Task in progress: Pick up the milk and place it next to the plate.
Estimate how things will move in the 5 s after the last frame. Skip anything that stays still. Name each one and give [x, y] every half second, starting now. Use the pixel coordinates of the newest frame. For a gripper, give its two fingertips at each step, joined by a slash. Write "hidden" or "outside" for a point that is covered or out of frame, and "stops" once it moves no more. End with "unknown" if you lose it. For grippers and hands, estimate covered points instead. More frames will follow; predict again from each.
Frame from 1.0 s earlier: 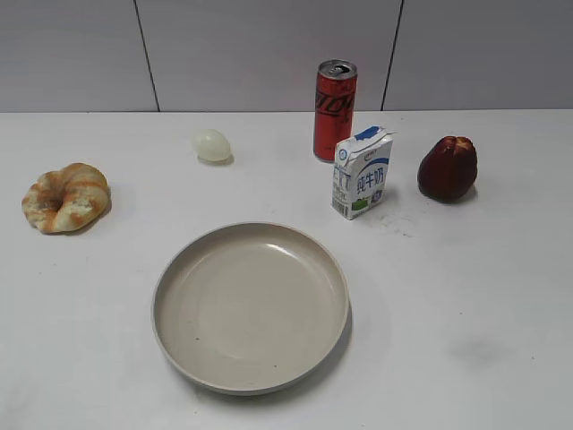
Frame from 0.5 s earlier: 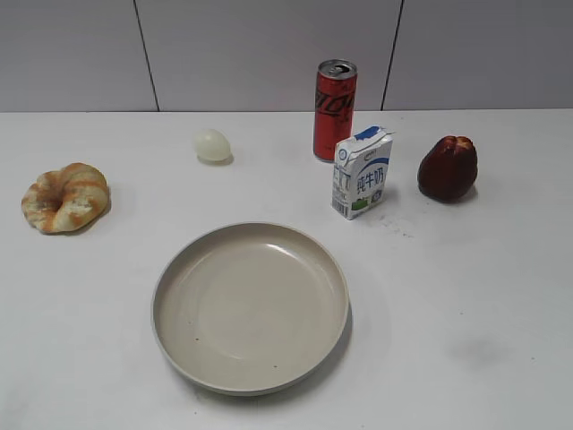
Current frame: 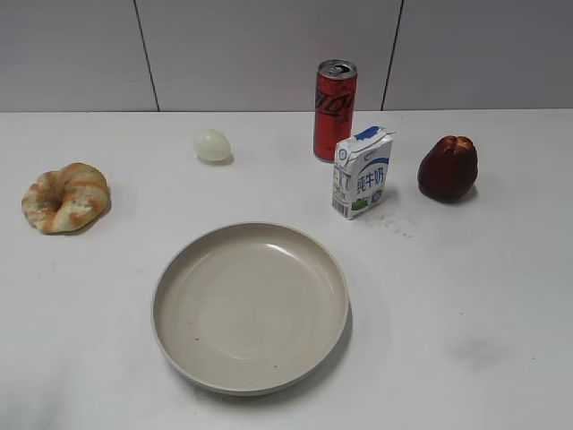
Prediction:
white and blue milk carton: [361, 173] [361, 173] [361, 173] [361, 173] [361, 173] [360, 171] [357, 156] [352, 127] [274, 98] [128, 129] [81, 238]
robot's left gripper: outside [101, 50]/[155, 69] [306, 86]/[350, 109] [328, 114]/[370, 136] [333, 140]/[373, 161] [337, 159]/[368, 174] [351, 160]/[368, 169] [348, 127]/[364, 138] [274, 67]/[292, 77] [88, 123]/[111, 132] [52, 230]/[79, 233]

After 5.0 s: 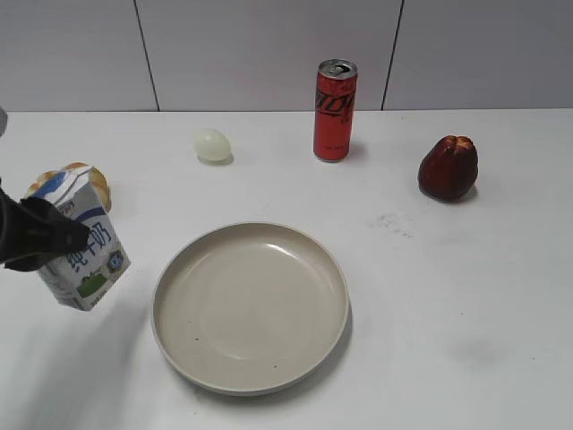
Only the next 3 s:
white and blue milk carton: [81, 238] [89, 249] [109, 270] stops
robot's left gripper: [52, 230]/[79, 233] [58, 243]/[85, 242] [88, 263]/[114, 264] [71, 248]/[129, 248] outside/[52, 141] outside outside

